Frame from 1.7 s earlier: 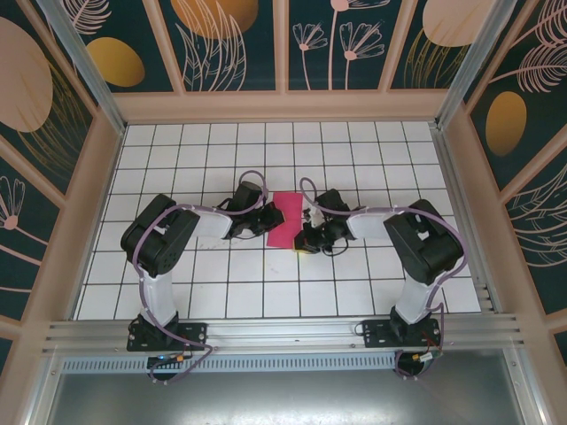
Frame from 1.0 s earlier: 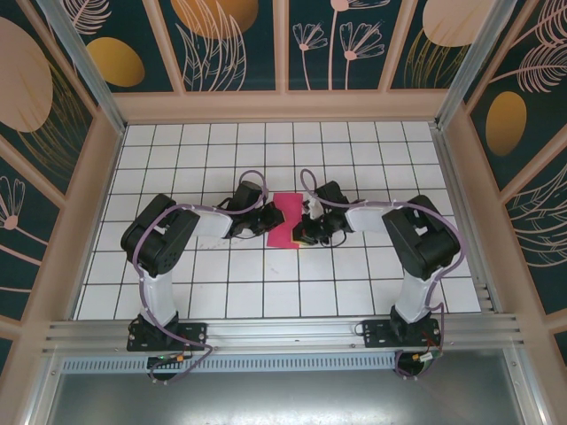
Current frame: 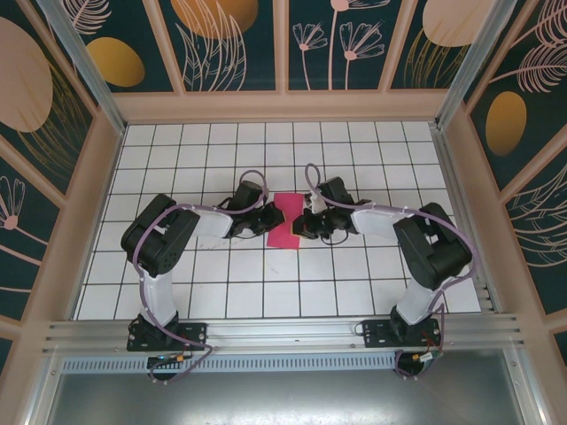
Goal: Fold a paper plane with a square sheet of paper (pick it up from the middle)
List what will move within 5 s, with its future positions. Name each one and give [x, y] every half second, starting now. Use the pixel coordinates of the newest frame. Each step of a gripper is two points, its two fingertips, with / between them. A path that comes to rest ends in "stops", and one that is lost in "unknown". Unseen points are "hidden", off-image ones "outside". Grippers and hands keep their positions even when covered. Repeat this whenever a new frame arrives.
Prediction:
robot's left gripper: [282, 221]/[283, 220] [281, 216]/[285, 214] [289, 223]/[291, 221] [285, 224]/[288, 223] [268, 215]/[272, 213] [281, 202]/[284, 200] [282, 214]/[285, 212] [280, 218]/[284, 216] stops
robot's right gripper: [292, 233]/[292, 233] [294, 241]/[294, 241] [294, 241]/[294, 241] [294, 240]/[294, 240] [294, 240]/[294, 240] [291, 225]/[294, 226] [298, 221]/[305, 225] [295, 227]/[302, 231] stops

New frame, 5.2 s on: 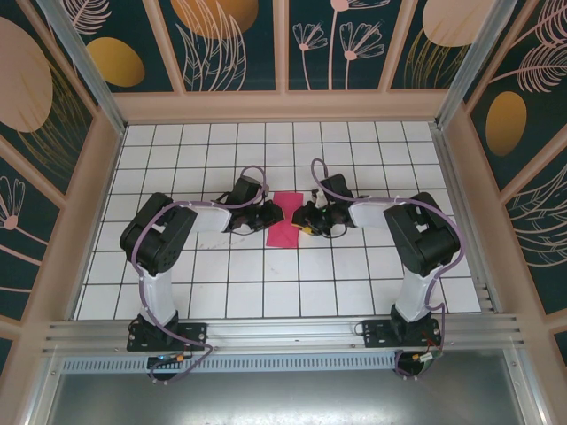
pink folded paper: [284, 220] [283, 219] [285, 211] [324, 190] [324, 225] [307, 220] [305, 220] stops
robot's left gripper: [279, 219]/[283, 217] [279, 218]/[282, 216] [273, 197]/[277, 195] [245, 188]/[250, 185] [210, 195]/[216, 189] [213, 200]/[220, 194] [238, 201]/[245, 195] [248, 204]/[255, 198] [262, 197]/[269, 192] [291, 190]/[297, 187] [297, 191]/[303, 188]
robot's right gripper: [292, 223]/[299, 228] [292, 226]/[295, 228] [295, 219]/[295, 219] [329, 197]/[329, 197] [317, 226]/[318, 226] [280, 227]/[294, 226] [303, 232]/[305, 233] [298, 236]/[299, 238] [300, 220]/[303, 223] [331, 227]/[336, 232] [325, 229]/[331, 234]

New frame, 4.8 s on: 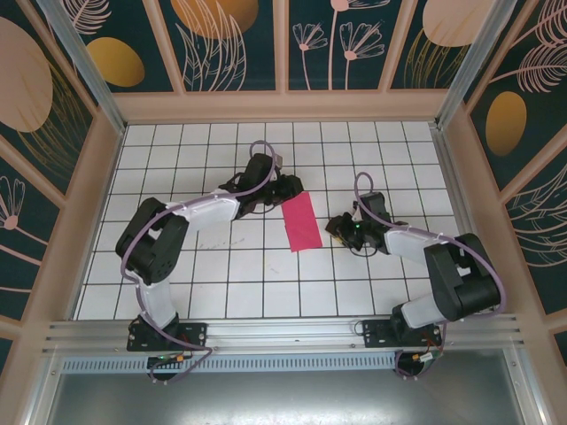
robot's left gripper: [294, 191]/[301, 187] [295, 198]/[301, 194] [293, 206]/[299, 203] [292, 208]/[298, 205] [292, 209]/[299, 206] [293, 208]/[299, 206] [291, 202]/[299, 198] [290, 213]/[303, 214] [306, 238]/[323, 250] [303, 236]/[315, 245] [308, 239]/[308, 240]
robot's right gripper: [327, 229]/[333, 234] [323, 231]/[330, 236] [318, 231]/[325, 236] [312, 233]/[319, 237] [308, 227]/[314, 231] [308, 227]/[311, 229] stops

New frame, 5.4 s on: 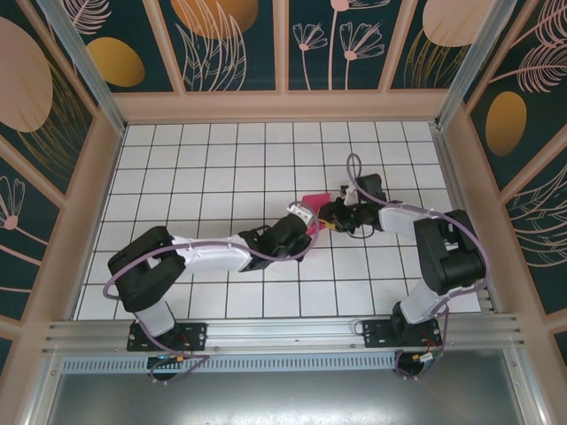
robot's left gripper: [304, 236]/[304, 237] [312, 243]/[312, 243] [314, 243]/[314, 243] [314, 238]/[314, 238] [310, 238]/[311, 238] stops
robot's right gripper: [317, 217]/[321, 221] [327, 204]/[333, 208] [314, 207]/[316, 208] [313, 214]/[316, 215] [313, 214]/[316, 215] [313, 214]/[316, 215] [313, 214]/[316, 215] [313, 214]/[316, 215] [312, 214]/[315, 215] [314, 205]/[317, 206] [329, 233]/[329, 233]

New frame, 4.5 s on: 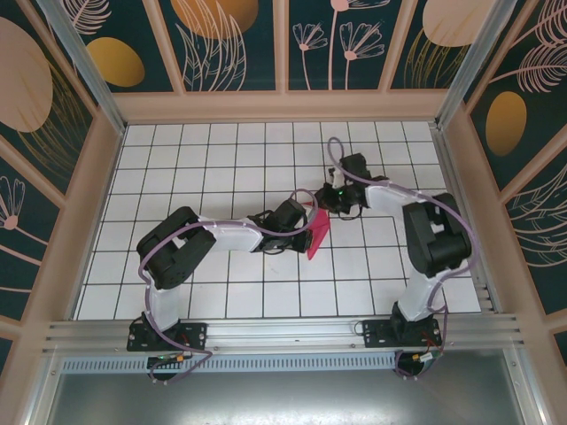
robot's right gripper: [314, 204]/[317, 206] [329, 234]/[329, 234] [313, 249]/[313, 249] [311, 249]/[311, 249] [311, 253]/[311, 253] [311, 255]/[311, 255] [310, 257]/[310, 257] [317, 241]/[317, 241] [318, 242]/[318, 242] [323, 232]/[323, 232] [323, 231]/[323, 231]

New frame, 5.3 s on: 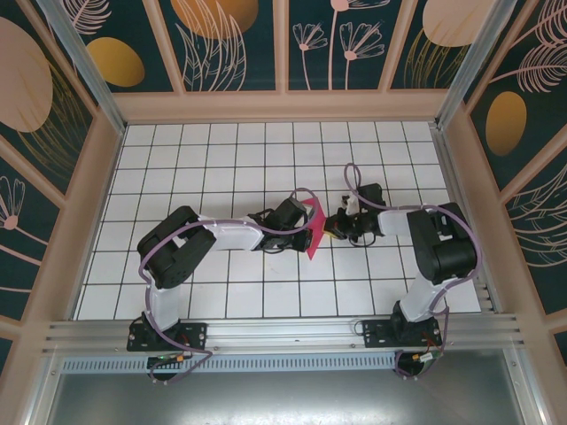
robot's left gripper: [307, 240]/[308, 241] [307, 241]/[308, 241] [306, 241]/[307, 241] [305, 242]/[306, 242] [298, 245]/[301, 246] [293, 224]/[303, 226] [305, 235]/[308, 235] [297, 235]/[299, 235] stops
robot's right gripper: [323, 229]/[323, 229] [324, 223]/[324, 223] [324, 220]/[324, 220] [321, 225]/[321, 225] [311, 221]/[311, 221] [310, 227]/[311, 227] [311, 227]/[311, 227] [311, 226]/[312, 226] [311, 233]/[311, 233] [305, 245]/[305, 245] [311, 234]/[311, 234]

